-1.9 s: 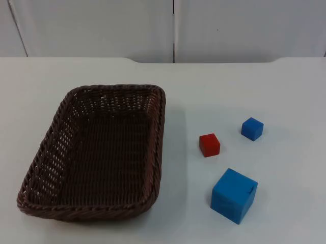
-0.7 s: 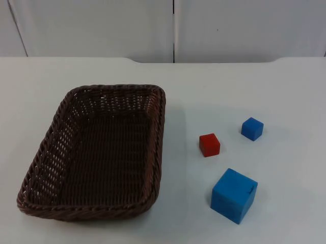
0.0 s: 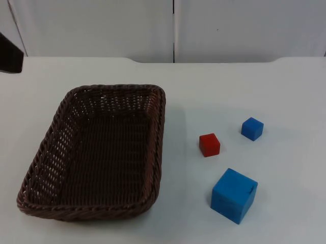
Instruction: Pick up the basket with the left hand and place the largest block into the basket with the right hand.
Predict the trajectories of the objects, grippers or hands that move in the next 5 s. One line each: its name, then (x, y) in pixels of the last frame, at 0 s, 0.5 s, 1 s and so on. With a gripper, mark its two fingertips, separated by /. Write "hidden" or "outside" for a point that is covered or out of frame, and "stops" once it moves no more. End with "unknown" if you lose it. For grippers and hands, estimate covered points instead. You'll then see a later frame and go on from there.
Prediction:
dark brown wicker basket: (96, 152) (96, 152) (96, 152) (96, 152) (96, 152) (96, 152) (96, 152) (96, 152) (99, 153) (101, 124) (90, 117)
robot's left gripper: outside/(7, 58) outside/(22, 34) outside/(42, 66) (7, 87)/(56, 74) (21, 118)/(66, 106) (35, 141)/(77, 129) (39, 159)/(80, 148) (49, 160)/(88, 152) (66, 157)/(71, 156) (65, 123)/(71, 121) (59, 98)/(65, 96)

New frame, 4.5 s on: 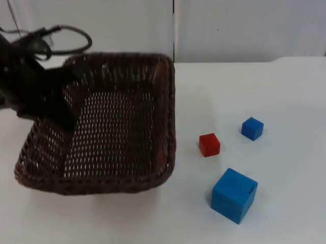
dark brown wicker basket: (101, 124) (90, 117) (80, 111) (75, 109) (75, 109) (75, 110) (74, 110) (74, 111) (72, 112) stops
robot's left gripper: (65, 123)/(71, 121) (59, 98)/(65, 96) (33, 114)/(40, 111) (29, 111)/(36, 109) (29, 111)/(36, 108) (29, 111)/(36, 108) (29, 111)/(36, 108) (28, 111)/(35, 109) (28, 112)/(34, 109) (26, 113)/(32, 111) (26, 114)/(32, 111)
robot's right gripper: outside outside outside outside outside outside outside outside (273, 126)/(308, 99) (236, 158)/(274, 133) (214, 183)/(251, 155)

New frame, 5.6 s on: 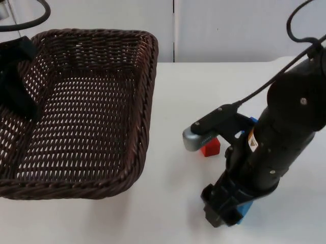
large blue cube: (234, 196) (230, 199) (241, 152) (275, 76) (274, 73) (239, 50) (144, 29) (119, 56) (104, 76) (99, 84) (97, 88)
robot's right gripper: (215, 219)/(243, 192) (219, 214)/(237, 197) (233, 168)/(253, 151) (268, 94)/(291, 76) (267, 91)/(290, 74) (231, 65)/(254, 50) (132, 38)/(154, 30) (108, 67)/(128, 58) (89, 91)/(109, 79) (83, 90)/(112, 75) (98, 69)/(126, 52)

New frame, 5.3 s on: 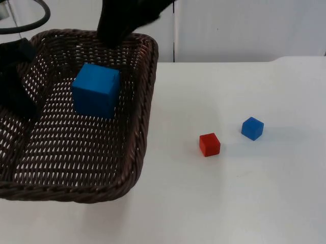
dark brown wicker basket: (68, 116) (68, 117) (69, 119) (77, 126) (89, 136) (97, 140) (99, 142) stops
large blue cube: (96, 91) (96, 92) (98, 94) (105, 103) (116, 118) (122, 122) (126, 125) (128, 126) stops
robot's left gripper: (24, 114)/(31, 112) (24, 114)/(31, 112) (24, 112)/(30, 110) (38, 127)/(43, 125) (61, 139)/(66, 138) (70, 143)/(74, 141) (67, 146)/(85, 139) (55, 116)/(85, 101) (25, 102)/(61, 86) outside/(22, 43) outside
robot's right gripper: (110, 32)/(140, 15) outside (208, 16)/outside outside outside outside outside outside outside outside outside

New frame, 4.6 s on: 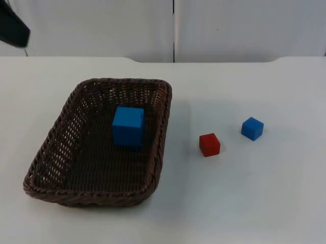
robot's left gripper: outside/(12, 31) outside outside outside outside outside outside outside outside stops

